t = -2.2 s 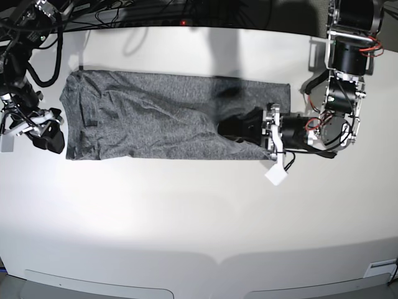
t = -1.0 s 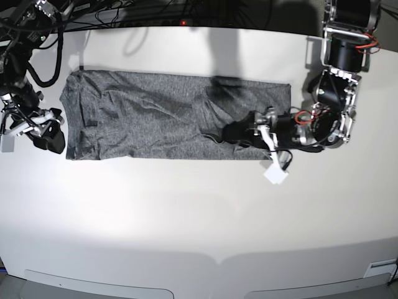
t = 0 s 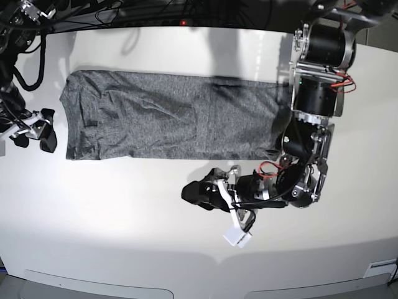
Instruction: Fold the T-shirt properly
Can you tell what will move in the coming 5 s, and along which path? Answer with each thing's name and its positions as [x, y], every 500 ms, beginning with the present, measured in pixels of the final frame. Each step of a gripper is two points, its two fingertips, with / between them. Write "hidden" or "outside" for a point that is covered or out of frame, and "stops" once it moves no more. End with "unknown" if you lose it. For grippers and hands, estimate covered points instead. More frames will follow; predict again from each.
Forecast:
grey T-shirt: [173, 117] [173, 117] [173, 117] [173, 117] [177, 117] [186, 115] [209, 120] [229, 122] [248, 122] [260, 122] [268, 120]
robot's left gripper: [197, 199]/[185, 191] [202, 195]/[190, 187] [203, 191]/[190, 183] [203, 191]/[190, 183] [204, 188]/[191, 180] [206, 180]/[194, 171] [211, 212]/[199, 198] [253, 212]/[241, 198] [313, 244]/[298, 231] [309, 240]/[294, 227] [309, 239]/[294, 226]
robot's right gripper: [52, 154]/[28, 154] [80, 143]/[60, 140] [85, 137]/[64, 136] [82, 128]/[62, 126] [122, 122]/[105, 123] [122, 117]/[120, 117] [159, 143]/[158, 143] [224, 152]/[223, 153] [265, 166]/[263, 167] [280, 163]/[278, 164] [312, 143]/[310, 145]

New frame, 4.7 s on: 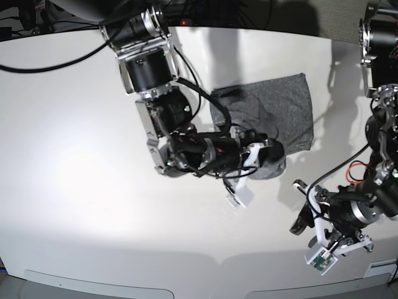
grey T-shirt: [262, 121] [272, 118] [278, 116] [278, 116] [278, 116] [278, 116] [278, 116] [283, 118] [285, 119] [285, 120] [309, 117]
robot's left gripper: [308, 239]/[294, 226] [308, 239]/[294, 226] [308, 239]/[294, 226] [308, 241]/[293, 228] [273, 196]/[260, 181] [235, 140]/[226, 122] [266, 115]/[255, 101] [319, 115]/[307, 103] [367, 104]/[357, 91] [284, 158]/[271, 145] [329, 153]/[317, 143]
robot's right gripper: [292, 159]/[290, 161] [325, 124]/[319, 133] [349, 100]/[344, 107] [311, 160]/[303, 168] [213, 206]/[203, 212] [146, 154]/[137, 161] [149, 159]/[140, 166] [149, 162]/[140, 168] [156, 165]/[147, 171] [184, 167]/[174, 173] [183, 164]/[173, 170]

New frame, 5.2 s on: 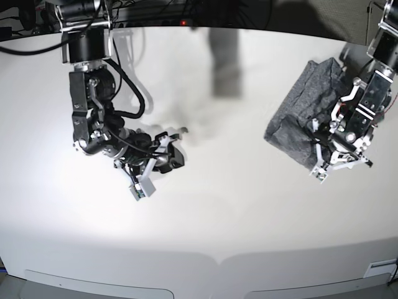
grey T-shirt: [318, 116] [259, 121] [227, 111] [220, 109] [220, 109] [221, 109] [222, 110] [230, 118] [240, 122] stops
robot's left gripper: [333, 151]/[321, 141] [247, 152]/[234, 142] [198, 128]/[187, 116] [184, 144]/[173, 130] [202, 117]/[189, 103] [239, 93]/[226, 80] [258, 100]/[246, 87] [274, 123]/[262, 112] [288, 135]/[276, 123] [292, 149]/[281, 138] [321, 195]/[304, 184]
robot's right gripper: [191, 168]/[182, 174] [217, 197]/[207, 203] [194, 204]/[184, 209] [167, 220]/[157, 224] [166, 171]/[156, 177] [177, 158]/[168, 165] [188, 130]/[180, 138] [196, 116]/[187, 124] [209, 97]/[201, 104] [206, 102]/[199, 108] [160, 148]/[151, 154]

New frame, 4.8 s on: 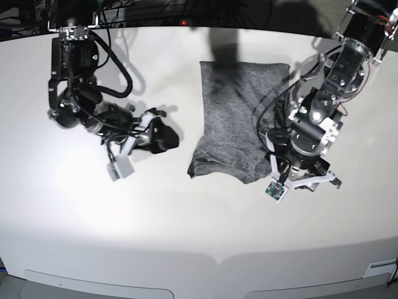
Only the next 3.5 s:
robot's left gripper: [295, 185]/[281, 175] [366, 158]/[349, 151] [392, 91]/[376, 84] [369, 18]/[353, 10] outside outside outside outside
robot's right gripper: [180, 148]/[170, 154] [129, 127]/[119, 131] [86, 62]/[77, 66] [86, 1]/[77, 5] outside outside outside outside

